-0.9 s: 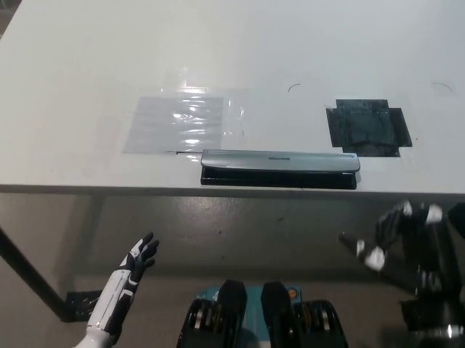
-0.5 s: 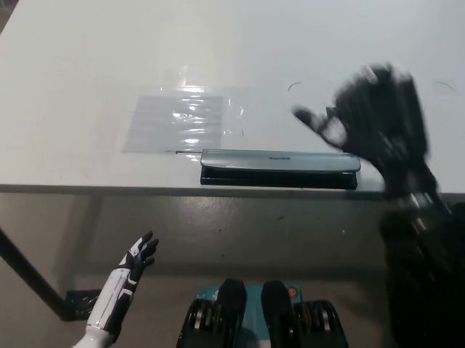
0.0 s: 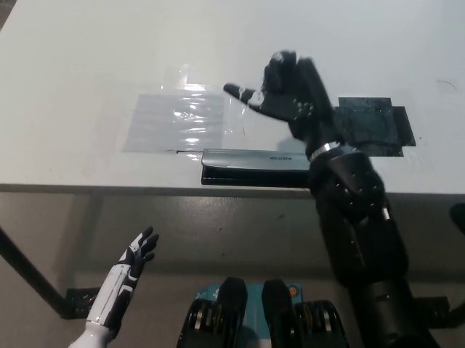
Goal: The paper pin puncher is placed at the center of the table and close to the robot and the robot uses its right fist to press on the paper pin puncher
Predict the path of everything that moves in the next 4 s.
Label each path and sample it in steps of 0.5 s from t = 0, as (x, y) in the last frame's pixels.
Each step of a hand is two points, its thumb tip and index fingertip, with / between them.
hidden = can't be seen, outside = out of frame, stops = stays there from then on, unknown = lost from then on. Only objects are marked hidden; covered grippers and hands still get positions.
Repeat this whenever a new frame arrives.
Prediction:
left robot hand: (142, 234)/(152, 228) (140, 231)/(150, 225) (141, 232)/(151, 226) (139, 252)/(149, 245) (138, 261)/(149, 255) (140, 254)/(149, 248) (140, 248)/(150, 243) (140, 231)/(150, 225) (140, 223)/(150, 217)
right robot hand: (224, 87)/(264, 88) (226, 125)/(243, 113) (225, 140)/(251, 137) (222, 147)/(253, 149) (220, 147)/(245, 145) (246, 133)/(278, 136) (294, 147)/(333, 152) (352, 252)/(389, 243) (332, 305)/(349, 274)

